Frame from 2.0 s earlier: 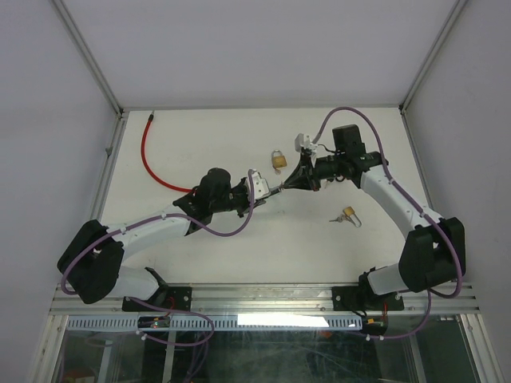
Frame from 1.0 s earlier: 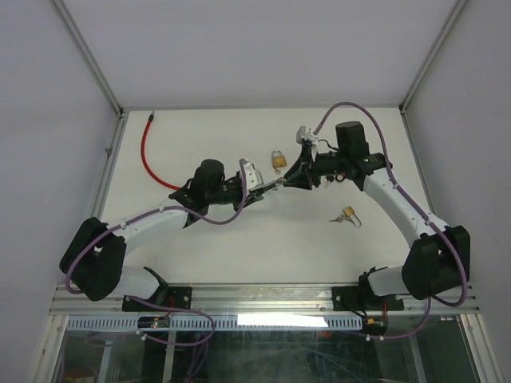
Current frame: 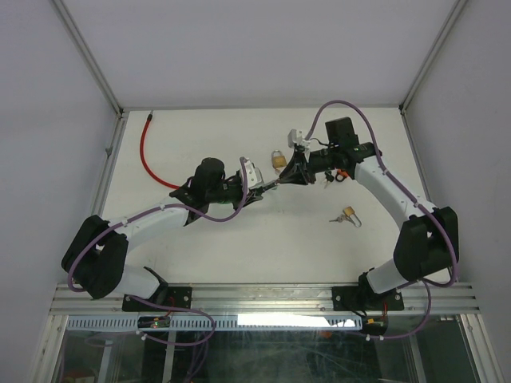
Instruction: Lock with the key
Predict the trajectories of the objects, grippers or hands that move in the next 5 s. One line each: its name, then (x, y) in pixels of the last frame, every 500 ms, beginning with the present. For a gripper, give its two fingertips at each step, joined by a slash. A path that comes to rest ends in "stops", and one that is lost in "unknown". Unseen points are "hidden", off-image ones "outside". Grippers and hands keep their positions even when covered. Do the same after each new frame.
robot's right gripper: (280, 181)/(280, 177) (281, 182)/(281, 182) (284, 188)/(284, 188) (290, 192)/(287, 184) (284, 191)/(287, 178) (285, 178)/(290, 180) (279, 181)/(284, 186) (280, 183)/(282, 185) stops

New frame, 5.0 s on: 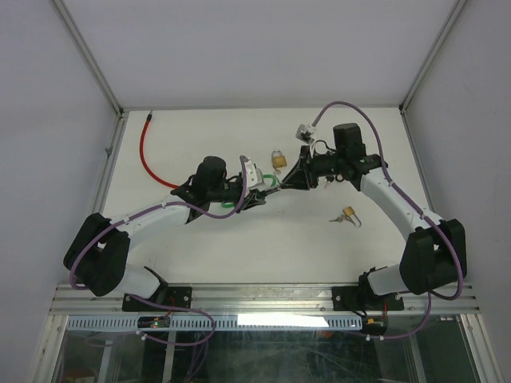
green cable lock: (248, 192) (251, 193) (253, 198) (253, 206) (250, 212) (245, 213) (242, 216) (245, 219) (256, 217) (267, 216) (269, 212)
small silver key set: (279, 183) (281, 183) (288, 193) (291, 204) (293, 212) (297, 214) (301, 223) stops
robot's left gripper: (264, 198)/(265, 201) (267, 199)/(267, 202) (273, 209)/(274, 212) (273, 217)/(274, 220) (275, 230)/(277, 233) (274, 231)/(275, 234) (267, 235)/(268, 238) (267, 235)/(268, 237) (269, 218)/(270, 221) stops
robot's right gripper: (282, 185)/(282, 182) (285, 185)/(286, 183) (292, 191)/(292, 190) (293, 201)/(294, 199) (295, 213)/(295, 211) (297, 213)/(297, 211) (299, 204)/(299, 204) (302, 210)/(303, 201) (302, 225)/(299, 213) (298, 203)/(298, 178) (286, 202)/(285, 196)

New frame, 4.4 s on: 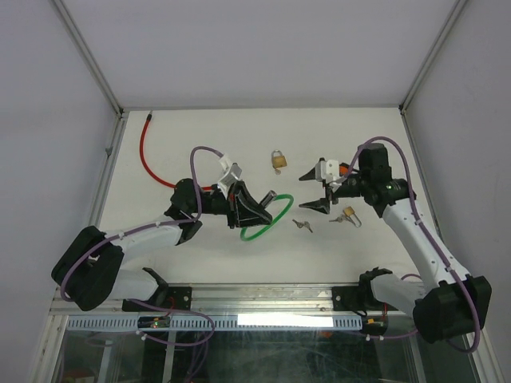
green cable lock: (267, 216) (269, 212) (270, 208) (271, 198) (271, 178) (271, 165) (273, 167) (263, 153) (250, 154) (241, 159) (240, 160)
robot's left gripper: (272, 217)/(271, 220) (272, 217)/(272, 220) (259, 195)/(260, 214) (230, 189)/(245, 205) (215, 193)/(234, 198) (207, 205)/(227, 201) (204, 206)/(224, 198) (202, 205)/(223, 197) (198, 207)/(219, 198) (194, 210)/(213, 198) (199, 196)/(219, 182)
robot's right gripper: (299, 205)/(299, 181) (286, 206)/(286, 195) (288, 199)/(288, 197) (291, 192)/(291, 190) (291, 174)/(292, 173) (290, 163)/(291, 164) (291, 166)/(293, 167) (283, 153)/(284, 153) (263, 150)/(265, 149) (254, 145)/(263, 140) (269, 147)/(276, 135)

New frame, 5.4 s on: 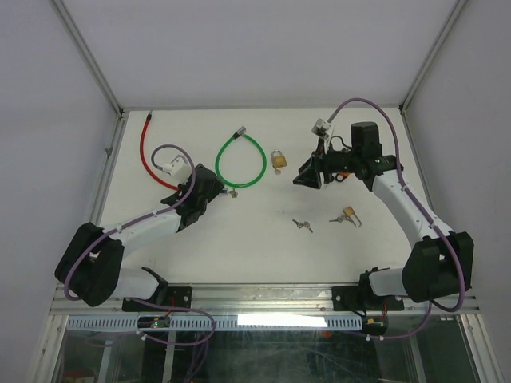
red cable lock with keys: (172, 165) (172, 165) (172, 165) (172, 166) (172, 167) (172, 167) (172, 167) (172, 166) (172, 166) (178, 164) (189, 162)
robot's left gripper: (209, 188)/(218, 179) (199, 198)/(208, 186) (203, 196)/(214, 181) (202, 197)/(207, 189) (197, 198)/(203, 189) (197, 197)/(200, 192) (197, 197)/(199, 193) (197, 197)/(198, 194) (194, 196)/(196, 193) (195, 183)/(197, 181) (193, 180)/(196, 177)

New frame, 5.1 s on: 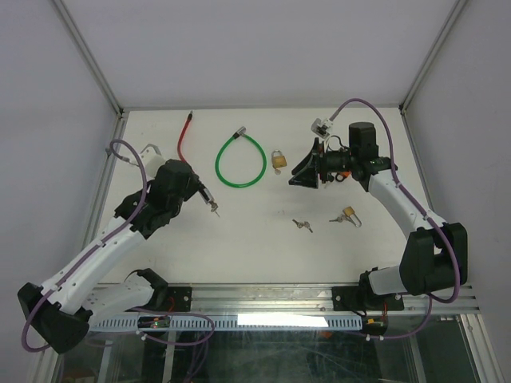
red cable lock with keys: (191, 162) (203, 163) (211, 163) (216, 163) (220, 162) (220, 163) (224, 167) (232, 164) (234, 164) (234, 166) (232, 168)
robot's left gripper: (194, 179)/(196, 176) (195, 177)/(197, 175) (201, 177)/(203, 175) (205, 182)/(207, 180) (210, 184)/(212, 182) (210, 183)/(212, 181) (205, 188)/(222, 177) (209, 188)/(225, 181) (209, 169)/(219, 163) (221, 172)/(226, 163) (226, 171)/(229, 164)
robot's right gripper: (289, 181)/(292, 172) (289, 181)/(291, 172) (276, 193)/(277, 181) (236, 198)/(239, 186) (210, 206)/(220, 201) (214, 204)/(215, 204) (225, 206)/(227, 206) (238, 199)/(239, 197) (242, 200)/(242, 198) (243, 201)/(243, 198) (242, 208)/(243, 206)

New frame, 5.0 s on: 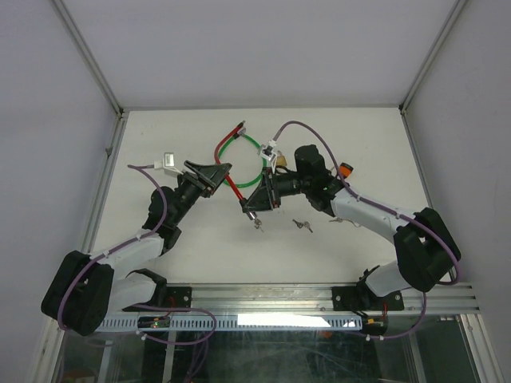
red cable lock with keys: (232, 168) (231, 166) (223, 164) (233, 142) (252, 162) (259, 166) (268, 172) (269, 168) (273, 161) (274, 163) (279, 166)
robot's left gripper: (226, 171)/(230, 164) (230, 170)/(231, 167) (227, 163)/(228, 163) (227, 156)/(229, 158) (242, 173)/(243, 175) (245, 182)/(246, 184) (246, 187)/(248, 190) (241, 179)/(242, 182) (238, 167)/(240, 169) (236, 164)/(246, 170) (223, 172)/(244, 191)
robot's right gripper: (242, 209)/(243, 206) (243, 209)/(244, 206) (259, 204)/(258, 185) (279, 214)/(273, 181) (290, 196)/(292, 162) (290, 171)/(305, 147) (294, 167)/(310, 144) (301, 158)/(303, 157) (301, 162)/(302, 160) (301, 160)/(302, 158) (311, 153)/(312, 151)

